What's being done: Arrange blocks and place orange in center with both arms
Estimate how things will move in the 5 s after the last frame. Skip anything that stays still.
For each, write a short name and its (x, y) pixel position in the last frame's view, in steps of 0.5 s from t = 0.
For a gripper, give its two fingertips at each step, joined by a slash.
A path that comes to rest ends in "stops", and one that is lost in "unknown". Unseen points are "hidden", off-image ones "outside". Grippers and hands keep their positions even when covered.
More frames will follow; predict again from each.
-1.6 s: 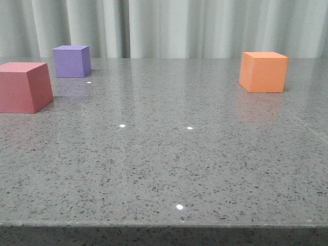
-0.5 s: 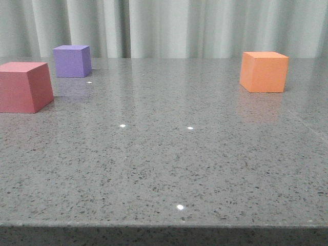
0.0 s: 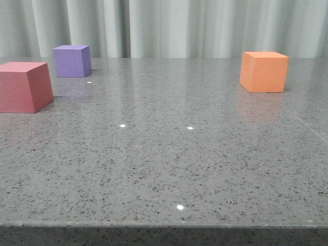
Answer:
orange block: (264, 72) (264, 72) (264, 72) (264, 72) (264, 72) (255, 67) (212, 48) (160, 56) (151, 67) (147, 71) (147, 71)
right gripper: outside outside (300, 4)/(327, 8) (254, 29)/(303, 31) (245, 60)/(288, 58) (239, 64)/(277, 61) (193, 43)/(232, 44) (141, 53)/(178, 56) (130, 63)/(172, 66) (128, 46)/(176, 49) outside

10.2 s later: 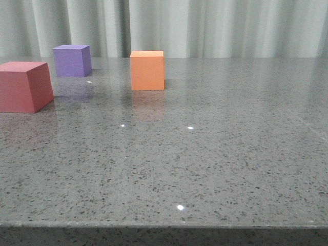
orange block: (147, 71) (147, 71) (147, 71) (140, 67) (107, 50) (74, 32) (45, 24) (42, 54) (51, 69) stops
left gripper: outside outside outside (118, 55)/(168, 59) (86, 38)/(131, 43) (53, 20)/(94, 26) (24, 13)/(61, 20) (21, 44)/(57, 49) (30, 61)/(68, 66) (28, 58)/(73, 61) outside

